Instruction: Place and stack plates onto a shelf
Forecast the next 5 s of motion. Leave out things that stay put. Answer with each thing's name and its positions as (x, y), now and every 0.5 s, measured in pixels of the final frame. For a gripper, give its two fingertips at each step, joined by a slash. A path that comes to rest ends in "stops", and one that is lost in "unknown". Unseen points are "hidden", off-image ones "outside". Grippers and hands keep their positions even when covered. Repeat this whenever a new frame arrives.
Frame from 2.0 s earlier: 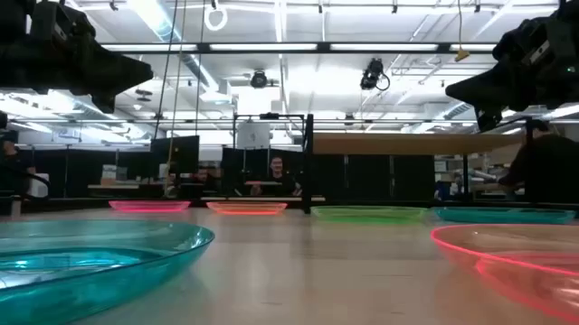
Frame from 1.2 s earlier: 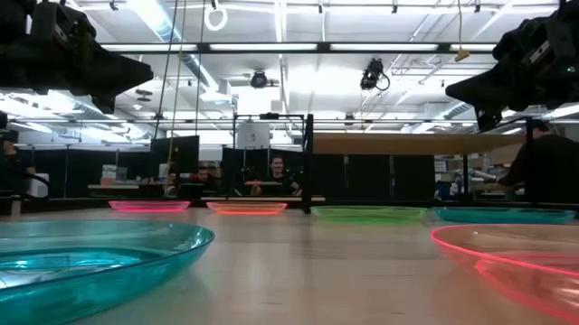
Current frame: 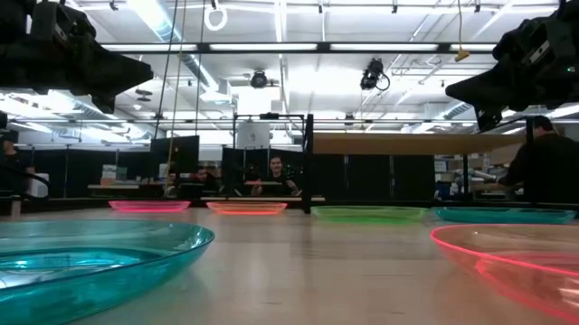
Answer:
orange translucent plate: (247, 208) (247, 208) (247, 208) (247, 208) (247, 208) (247, 208) (247, 208) (247, 208) (247, 208) (244, 203) (240, 198)
robot's left gripper: (154, 77)/(152, 72) (154, 78)/(152, 71) (152, 44)/(149, 36) (159, 14)/(158, 6) (194, 46)/(198, 42) (213, 122)/(217, 119) (209, 181)/(214, 178) (207, 198)/(216, 193) (208, 208)/(219, 203) (211, 210)/(219, 206) (214, 210)/(217, 209)

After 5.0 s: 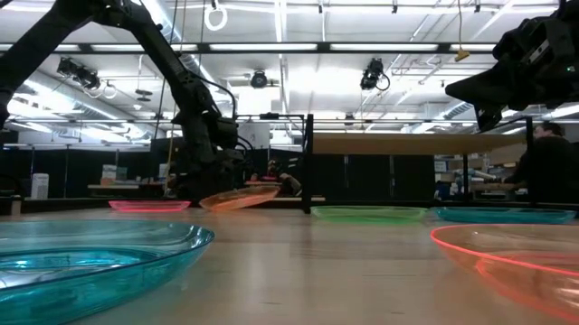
orange translucent plate: (240, 198) (238, 191) (236, 184) (232, 146) (231, 107) (239, 89) (245, 82) (250, 75) stops
robot's left gripper: (214, 210)/(217, 209) (215, 209)/(216, 209) (210, 182)/(210, 181) (203, 138)/(203, 138) (203, 107)/(203, 107) (211, 96)/(211, 96) (221, 87)/(221, 87) stops
robot's right gripper: (445, 92)/(444, 93) (445, 92)/(444, 93) (445, 92)/(444, 93) (445, 92)/(444, 93) (444, 68)/(443, 69) (446, 31)/(440, 47) (401, 12)/(399, 29) (321, 28)/(325, 43) (288, 46)/(293, 61) (288, 55)/(292, 69) (290, 61)/(292, 68)

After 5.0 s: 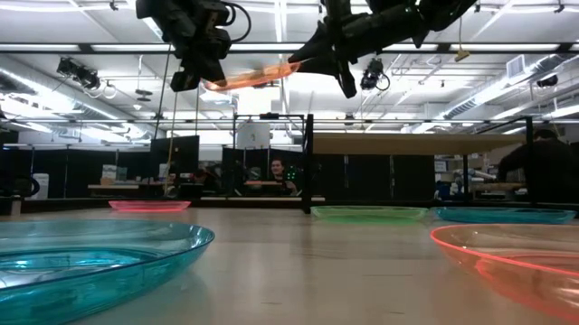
orange translucent plate: (252, 77) (252, 78) (253, 72) (254, 64) (274, 57) (321, 50) (377, 72) (423, 104) (441, 118) (449, 123) (454, 126)
robot's left gripper: (225, 85)/(225, 85) (225, 86)/(226, 84) (225, 83)/(228, 77) (227, 71)/(229, 63) (220, 56)/(222, 47) (203, 56)/(205, 48) stops
robot's right gripper: (290, 61)/(292, 68) (291, 64)/(292, 66) (291, 65)/(292, 67) (292, 66)/(292, 66) (295, 69)/(295, 69) (336, 59)/(336, 59) (409, 72)/(409, 72) (456, 97)/(456, 97) (474, 101)/(474, 101) (474, 112)/(475, 112) (476, 118)/(478, 117)

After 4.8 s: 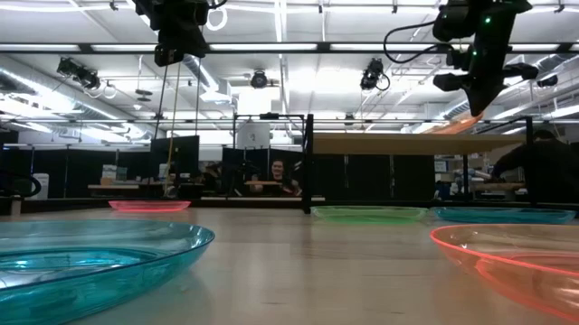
robot's left gripper: (203, 57)/(205, 48) (203, 57)/(205, 48) (203, 57)/(205, 48) (203, 57)/(205, 48) (197, 74)/(200, 69) (182, 86)/(185, 82) (157, 153)/(159, 152) (146, 171)/(147, 171) (161, 167)/(163, 168) (163, 190)/(164, 191) (161, 203)/(162, 205)
robot's right gripper: (474, 117)/(476, 117) (480, 118)/(482, 118) (479, 118)/(481, 118) (476, 119)/(482, 118) (475, 122)/(481, 121) (461, 124)/(467, 125) (442, 115)/(447, 117) (410, 97)/(415, 101) (400, 87)/(404, 91) stops

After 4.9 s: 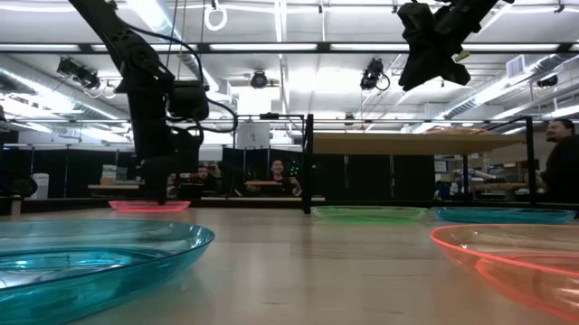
pink translucent plate: (149, 206) (151, 205) (152, 205) (158, 194) (179, 163) (219, 111) (251, 78) (273, 59) (275, 49) (278, 49) (280, 50)
robot's left gripper: (160, 201)/(162, 204) (161, 207)/(163, 210) (163, 208)/(163, 208) (162, 202)/(162, 202) (184, 161)/(184, 161) (231, 94)/(231, 94) (252, 67)/(252, 67) (263, 48)/(263, 48) (265, 39)/(264, 39) (260, 42)/(260, 42) (260, 42)/(260, 42)
robot's right gripper: (400, 86)/(404, 90) (400, 86)/(404, 90) (400, 86)/(404, 90) (400, 86)/(404, 90) (400, 86)/(404, 90) (400, 86)/(404, 90) (381, 70)/(384, 75) (349, 53)/(352, 59) (314, 39)/(315, 46) (312, 35)/(313, 42) (318, 53)/(320, 60)

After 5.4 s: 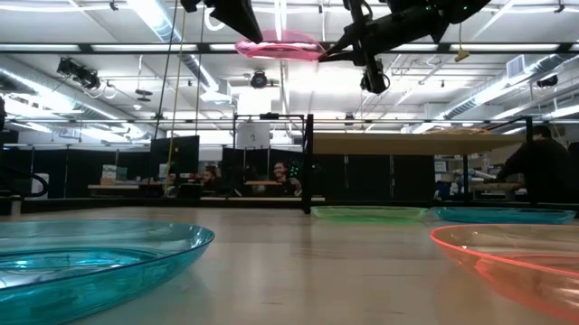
pink translucent plate: (280, 46) (284, 46) (301, 56) (317, 65) (335, 80) (357, 113) (358, 123) (358, 123) (362, 126) stops
robot's right gripper: (319, 58)/(319, 58) (319, 59)/(319, 60) (323, 67)/(323, 67) (335, 81)/(335, 81) (370, 87)/(370, 87) (390, 112)/(390, 112) (390, 122)/(390, 122) stops

